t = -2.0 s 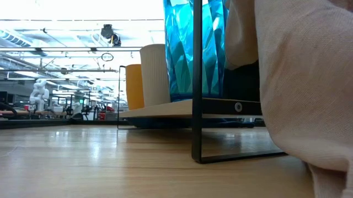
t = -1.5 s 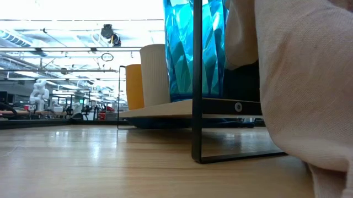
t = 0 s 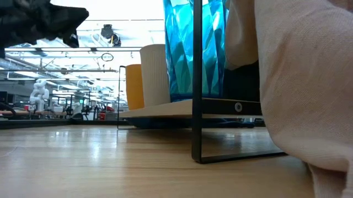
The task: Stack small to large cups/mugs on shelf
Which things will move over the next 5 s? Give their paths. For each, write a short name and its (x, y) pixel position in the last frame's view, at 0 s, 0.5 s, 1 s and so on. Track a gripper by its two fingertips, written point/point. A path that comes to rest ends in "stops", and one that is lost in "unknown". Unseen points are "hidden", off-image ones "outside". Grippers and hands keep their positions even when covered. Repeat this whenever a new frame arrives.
black robot gripper: (88, 13)/(77, 46) (92, 27)/(76, 54) (96, 42)/(75, 61) (95, 41)/(73, 61) (90, 30)/(70, 55) (85, 19)/(67, 49) (86, 37)/(67, 59) (87, 46)/(67, 64) stops

